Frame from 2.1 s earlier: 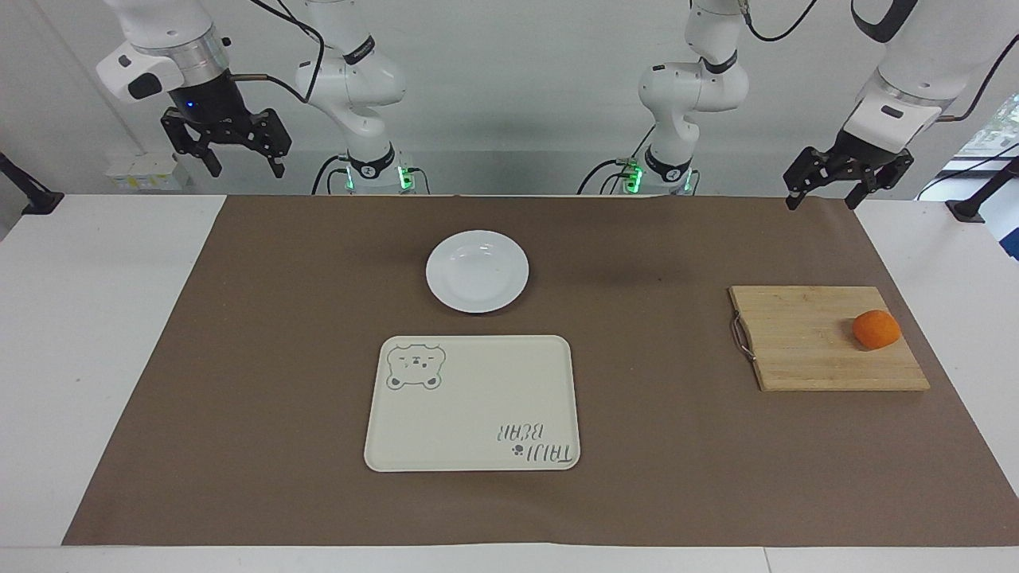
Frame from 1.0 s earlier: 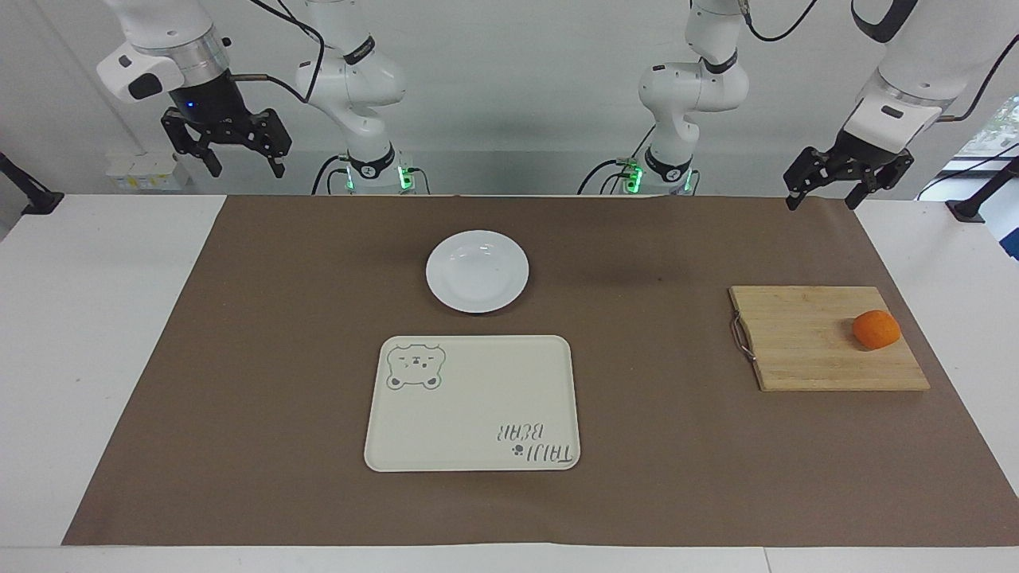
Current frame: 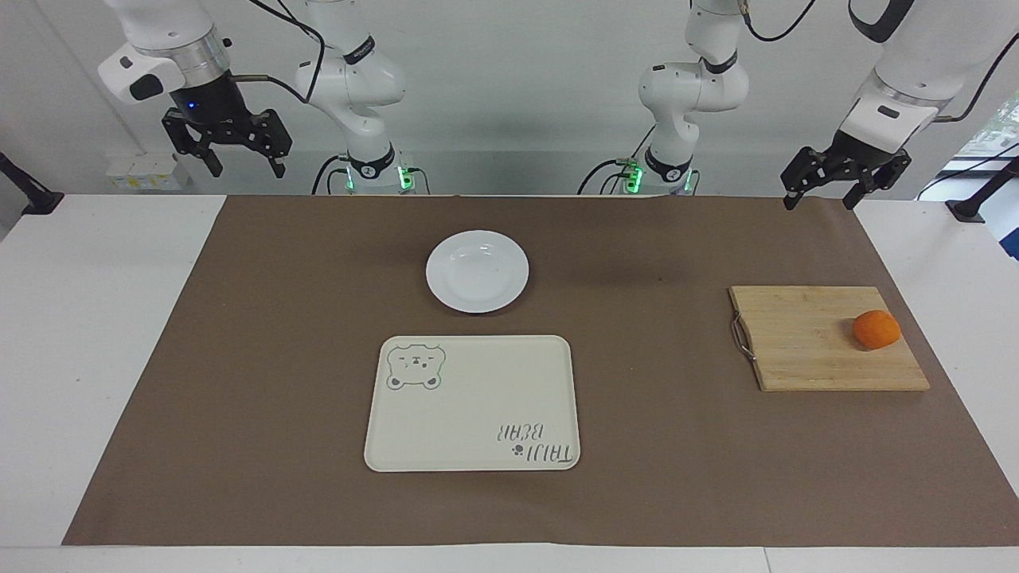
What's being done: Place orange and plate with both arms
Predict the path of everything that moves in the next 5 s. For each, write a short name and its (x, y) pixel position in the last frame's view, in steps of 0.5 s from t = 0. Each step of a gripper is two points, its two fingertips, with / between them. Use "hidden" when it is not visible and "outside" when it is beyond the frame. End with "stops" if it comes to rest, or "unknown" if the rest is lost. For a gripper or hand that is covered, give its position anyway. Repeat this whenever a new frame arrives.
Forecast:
orange: (876, 329) (876, 329) (876, 329) (876, 329) (876, 329) (876, 329) (878, 330) (871, 329) (807, 325) (662, 323) (546, 302)
robot's left gripper: (793, 206)/(848, 204) (795, 203)/(850, 201) (796, 203)/(851, 202) (852, 227)/(909, 228) (883, 281)/(936, 281) (879, 320)/(927, 319) (860, 333)/(904, 332) (864, 337)/(900, 336) (790, 329)/(829, 331) (631, 327)/(669, 328) (521, 307)/(557, 311)

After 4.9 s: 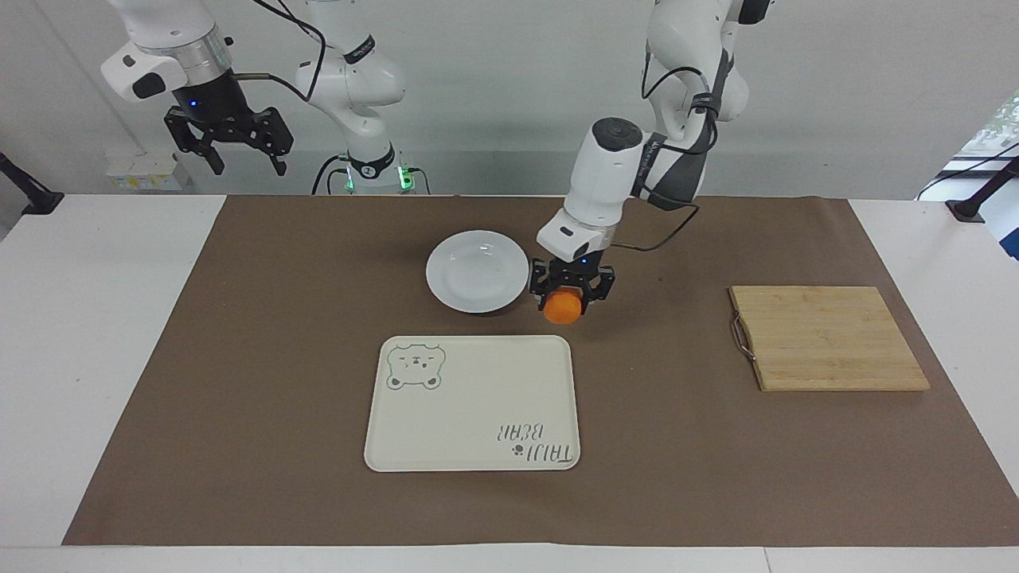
orange: (562, 306) (507, 293) (482, 281) (473, 275) (464, 275) stops
robot's left gripper: (543, 309)/(579, 313) (487, 295)/(522, 301) (462, 283)/(495, 290) (461, 282)/(501, 289) (526, 284)/(570, 286) (638, 312)/(685, 311) (745, 256)/(799, 257) (800, 218)/(858, 219) stops
robot's right gripper: (222, 170)/(280, 172) (222, 170)/(280, 172) (222, 170)/(280, 172) (223, 171)/(281, 172) (256, 177)/(306, 172) (313, 186)/(352, 175) (336, 209)/(367, 190) (362, 238)/(386, 214) (393, 262)/(415, 238) (402, 269)/(422, 246) (420, 274)/(441, 253)

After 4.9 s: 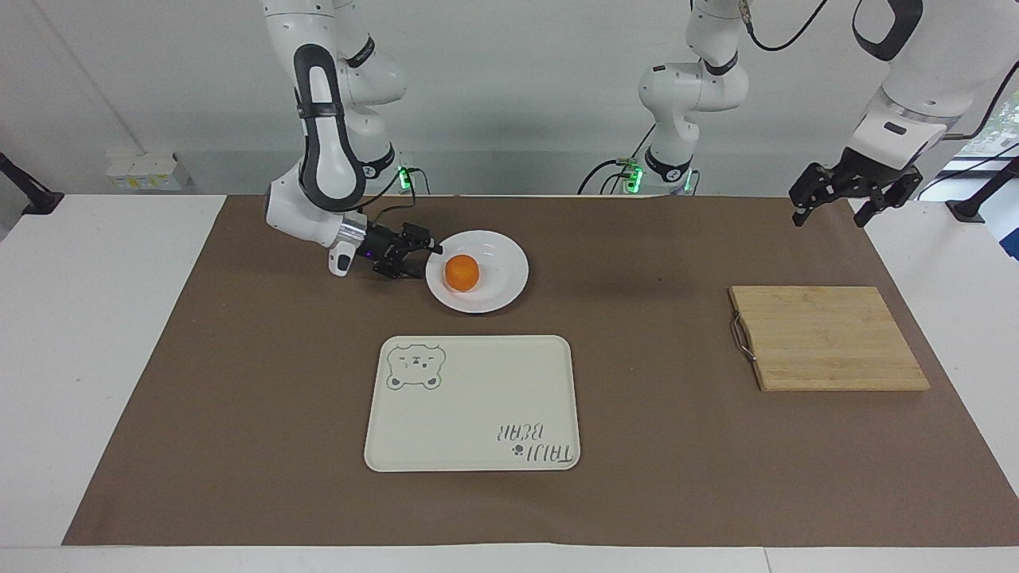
orange: (462, 272) (462, 272) (467, 270) (472, 259) (501, 248) (481, 258) (466, 269) (474, 291) (497, 331) (501, 369) (497, 379)
white plate: (478, 271) (478, 271) (481, 270) (484, 269) (492, 266) (491, 270) (489, 281) (486, 312) (484, 356) (478, 390) (476, 401)
robot's right gripper: (420, 274)/(441, 252) (426, 272)/(442, 256) (440, 267)/(447, 261) (444, 265)/(445, 264) (453, 261)/(454, 260) (455, 261)/(455, 260) (447, 271)/(447, 270) (441, 299)/(442, 298) (438, 339)/(439, 339) (431, 376)/(432, 375) (431, 381)/(432, 380)

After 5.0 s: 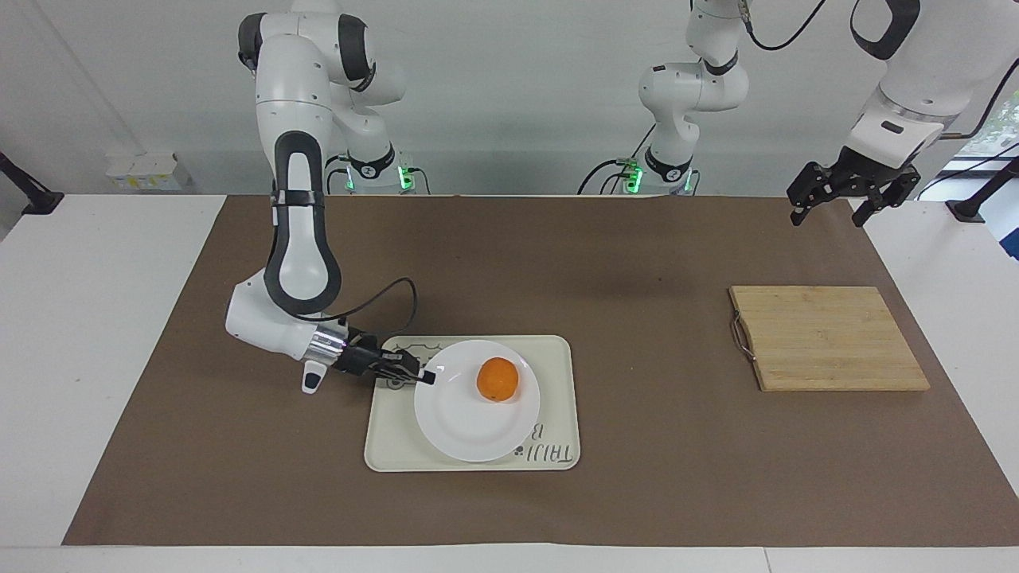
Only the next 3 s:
robot's right gripper: (431, 381)/(432, 380) (429, 385)/(432, 384) (406, 384)/(426, 379) (354, 369)/(391, 362) (297, 333)/(346, 329) (257, 272)/(310, 270) (222, 206)/(279, 206)

